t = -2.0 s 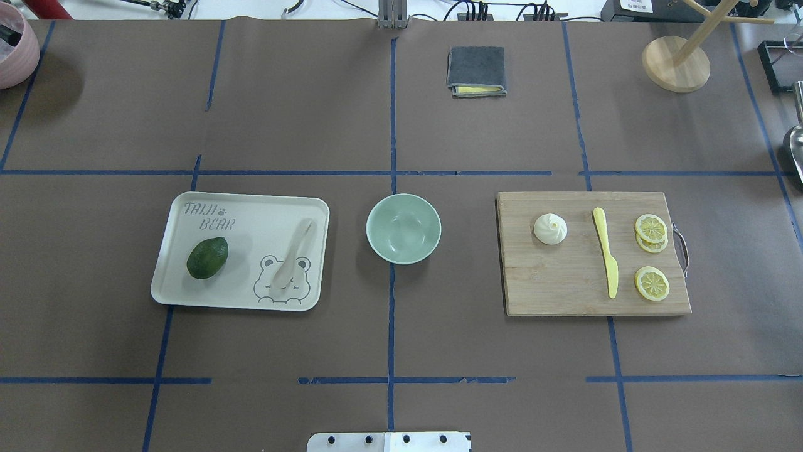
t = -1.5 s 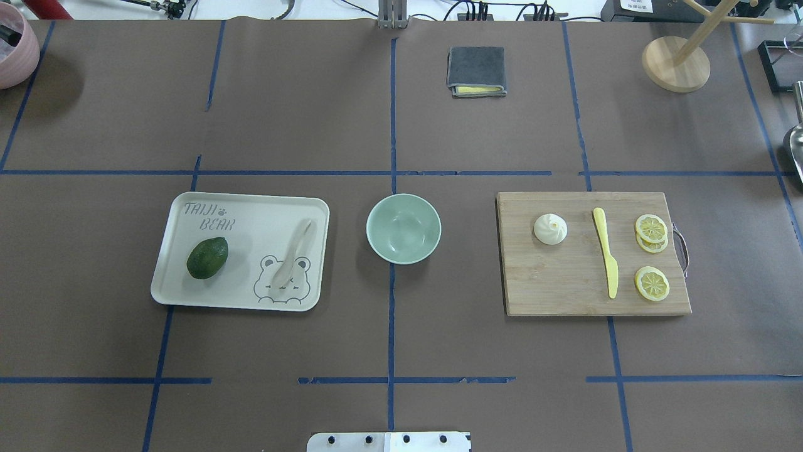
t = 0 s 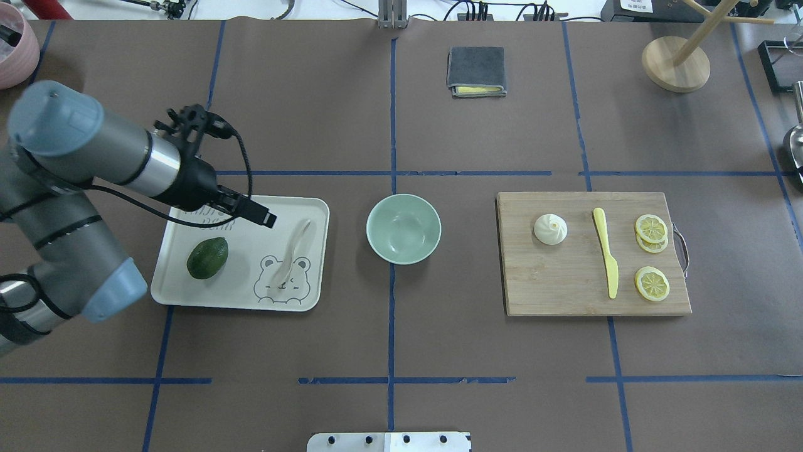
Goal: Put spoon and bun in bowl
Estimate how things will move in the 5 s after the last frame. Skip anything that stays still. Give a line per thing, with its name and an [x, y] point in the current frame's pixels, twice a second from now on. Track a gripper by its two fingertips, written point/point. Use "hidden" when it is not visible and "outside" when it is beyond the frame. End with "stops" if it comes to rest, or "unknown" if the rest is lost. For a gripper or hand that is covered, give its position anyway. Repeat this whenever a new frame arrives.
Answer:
white ceramic spoon: [290, 261] [290, 261] [290, 261] [290, 261] [289, 260] [288, 252] [321, 238] [377, 222] [404, 227] [412, 222] [412, 222]
robot's left gripper: [237, 208]/[271, 222] [272, 231]/[304, 246] [280, 228]/[311, 246] [287, 233]/[311, 248] [288, 240]/[306, 251] [298, 245]/[301, 247] [320, 212]/[322, 214] [385, 205]/[388, 206] [410, 213]/[414, 214] [405, 200]/[428, 206] [376, 188]/[410, 198]
robot's right gripper: [802, 176]/outside [791, 182]/outside [788, 184]/outside [786, 187]/outside [785, 187]/outside [785, 187]/outside [785, 186]/outside [783, 184]/outside [783, 183]/outside [783, 184]/outside [739, 178]/[783, 176]

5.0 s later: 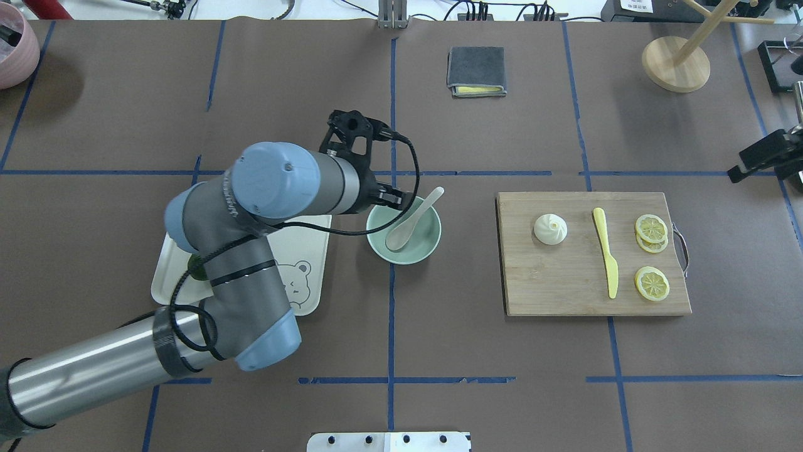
white steamed bun: [550, 229] [550, 229] [550, 229] [550, 229] [550, 228] [544, 222] [486, 207] [441, 221] [400, 234] [394, 245] [395, 246]
robot's left gripper: [371, 186]/[405, 197] [281, 154]/[313, 174] [253, 150]/[285, 171] [252, 153]/[284, 173] [253, 153]/[285, 172] [253, 151]/[285, 171] [206, 136]/[238, 158] [168, 134]/[201, 158] [167, 135]/[199, 159] [167, 135]/[198, 159] [98, 117]/[130, 145]
robot's right gripper: [732, 179]/[776, 177] [598, 200]/[643, 204] [531, 219]/[578, 225] [529, 231]/[575, 235] [533, 231]/[573, 234] [541, 222]/[548, 223] [481, 208]/[487, 209] [425, 232]/[430, 233] [403, 229]/[409, 231] [387, 221]/[422, 229] [442, 198]/[490, 212]

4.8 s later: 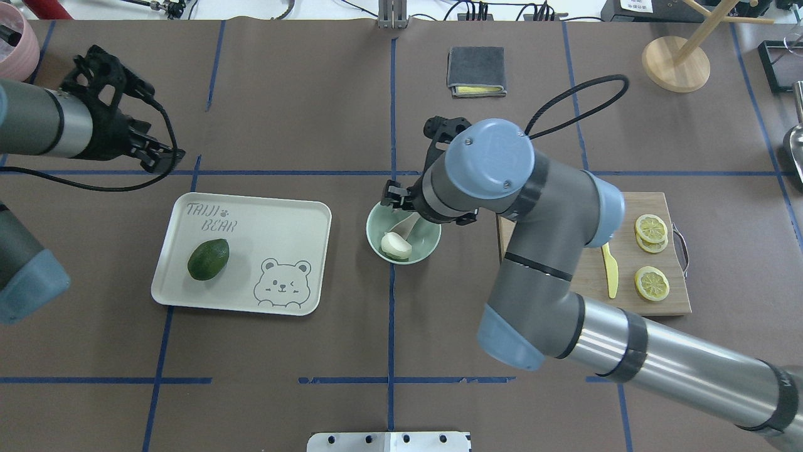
robot's left gripper: [149, 130]/[181, 156] [19, 104]/[53, 133] outside outside outside outside outside outside outside stops
robot's right gripper: [398, 209]/[437, 219] [524, 186]/[572, 198] [732, 177]/[782, 176] outside outside outside outside outside outside outside outside

